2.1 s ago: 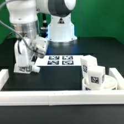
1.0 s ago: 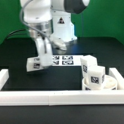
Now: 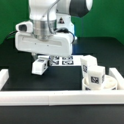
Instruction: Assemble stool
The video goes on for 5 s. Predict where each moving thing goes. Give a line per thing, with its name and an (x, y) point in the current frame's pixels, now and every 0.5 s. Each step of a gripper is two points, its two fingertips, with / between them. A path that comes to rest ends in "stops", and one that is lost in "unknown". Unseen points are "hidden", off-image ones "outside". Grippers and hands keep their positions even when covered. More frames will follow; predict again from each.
white stool leg: (41, 65) (39, 66) (38, 66) (38, 66) (38, 66) (38, 66) (38, 66) (38, 66) (38, 66) (38, 65) (40, 56)
gripper: (39, 64)/(47, 65) (33, 64)/(42, 64) (34, 64)/(44, 64) (27, 60)/(44, 60) (24, 62)/(42, 62) (24, 61)/(41, 63) (29, 61)/(44, 64) (31, 60)/(47, 64) (31, 64)/(47, 65) (31, 64)/(43, 66) (39, 52)/(47, 52)

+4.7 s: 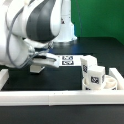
white stool leg: (38, 65) (42, 51) (53, 41) (77, 30) (93, 31) (100, 36) (108, 48) (110, 55) (112, 62) (113, 65) (114, 68)
gripper: (33, 63)/(41, 64) (38, 48)/(48, 48) (46, 42)/(57, 41) (65, 32)/(77, 31) (88, 29)/(102, 28) (95, 36)/(108, 35) (100, 45)/(113, 45) (104, 53)/(117, 53) (105, 62)/(117, 62) (106, 63)/(118, 63) (106, 66)/(118, 66)

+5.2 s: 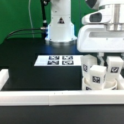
white stool leg: (114, 70) (112, 70) (111, 70) (112, 70) (113, 70) (113, 70) (112, 70) (111, 71) stops
white stool leg: (98, 77) (97, 77) (96, 77) (96, 77) (96, 77) (96, 77) (95, 77) (94, 76) (92, 76) stops
white stool leg: (89, 67) (89, 67) (89, 67) (89, 67) (90, 67) (93, 67) (95, 66) (97, 66) (99, 66) stops
gripper: (107, 68)/(118, 68) (107, 68)/(118, 68) (100, 65)/(123, 65) (102, 65)/outside (107, 64)/(119, 66) (107, 64)/(116, 68) (109, 64)/(114, 68) (113, 65)/(111, 69) (111, 59)/(117, 66) (107, 57)/(123, 62) (100, 59)/outside

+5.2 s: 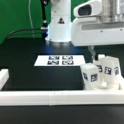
white stool leg: (111, 71) (112, 71) (113, 71) (115, 71) (115, 71) (115, 72) (116, 73) (116, 73) stops
gripper: (99, 60)/(123, 59) (105, 62)/(123, 57) (108, 67)/outside (111, 67)/(122, 66) (110, 66)/(123, 68) (111, 66)/(121, 69) (115, 66)/(117, 70) (114, 64)/(118, 71) (110, 59)/outside (110, 60)/outside (106, 60)/outside

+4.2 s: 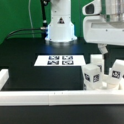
white stool leg: (117, 73) (116, 73) (116, 73) (116, 73) (116, 73) (116, 73) (115, 72) (112, 73) (111, 73) (110, 73) (109, 74)
white stool leg: (92, 76) (92, 76) (92, 76) (92, 76) (92, 76) (93, 75) (95, 75) (95, 76) (95, 77) (93, 77) (92, 76)
white stool leg: (97, 66) (97, 66) (97, 66) (97, 66) (97, 66) (97, 65) (95, 65) (95, 66) (95, 66) (96, 66) (98, 66)
gripper: (109, 60)/outside (109, 60)/outside (110, 63)/outside (111, 67)/(122, 61) (111, 72)/outside (113, 70)/(123, 68) (109, 67)/(122, 69) (110, 67)/(120, 71) (110, 67)/(116, 72) (112, 68)/(111, 73) (114, 67)/(110, 74)

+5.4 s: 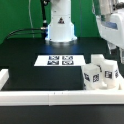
white stool leg: (109, 74) (109, 74) (109, 74) (109, 74) (109, 74) (110, 74) (111, 74) (114, 73) (114, 74) (115, 74) (115, 74)
white stool leg: (92, 76) (92, 76) (92, 76) (92, 76) (92, 76) (92, 76) (91, 76) (91, 74) (92, 75) (94, 76) (93, 76)
gripper: (115, 56)/(123, 62) (110, 55)/outside (108, 58)/outside (110, 66)/outside (110, 68)/outside (107, 76)/(118, 69) (108, 74)/(116, 71) (107, 71)/(119, 72) (108, 71)/(120, 73) (113, 70)/(119, 74) (115, 70)/(116, 75)

